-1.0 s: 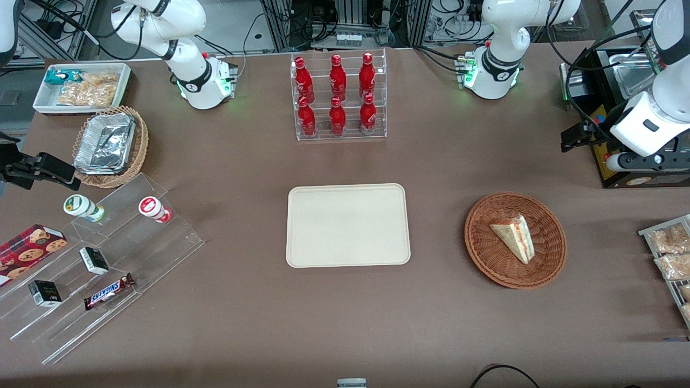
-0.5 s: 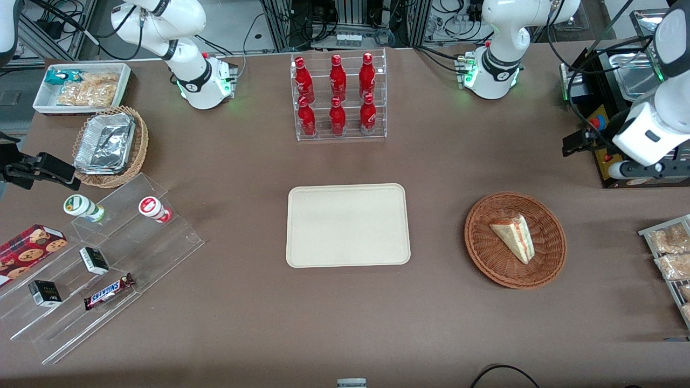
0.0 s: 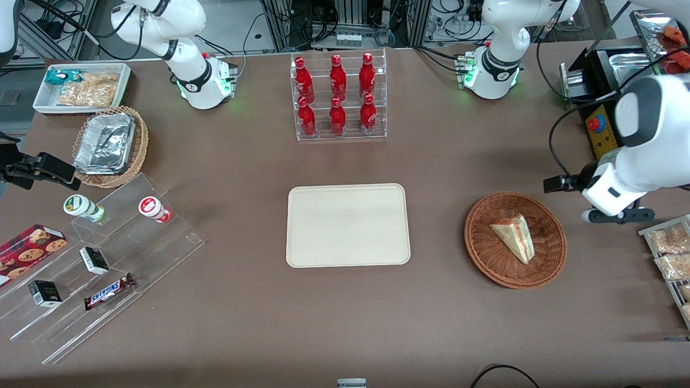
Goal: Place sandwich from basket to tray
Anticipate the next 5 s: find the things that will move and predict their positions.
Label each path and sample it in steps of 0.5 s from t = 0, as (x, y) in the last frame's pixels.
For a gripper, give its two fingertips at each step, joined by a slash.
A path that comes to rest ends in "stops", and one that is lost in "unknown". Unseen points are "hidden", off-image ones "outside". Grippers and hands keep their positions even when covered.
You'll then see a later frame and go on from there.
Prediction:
wedge sandwich: (515, 237) (515, 237) (515, 237) (515, 237) (514, 237) (513, 237) hidden hidden (359, 236) (345, 227) (345, 226)
gripper: (546, 190)/(581, 189) (527, 222)/(557, 214) (523, 233)/(547, 217) (512, 242)/(531, 222) (504, 241)/(520, 224) (510, 229)/(515, 225) (482, 224)/(487, 223) (410, 225)/(415, 224) (356, 223)/(361, 223) (343, 215)/(348, 215) (341, 214)/(354, 214)

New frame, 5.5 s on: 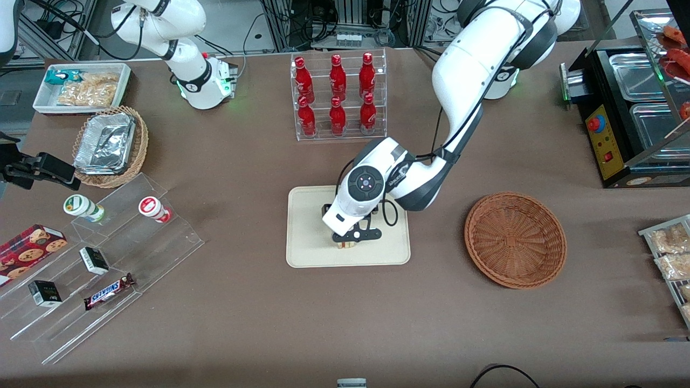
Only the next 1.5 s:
gripper: (332, 215)/(362, 213) (364, 215)/(397, 208) (431, 219)/(466, 212) (507, 185)/(546, 185)

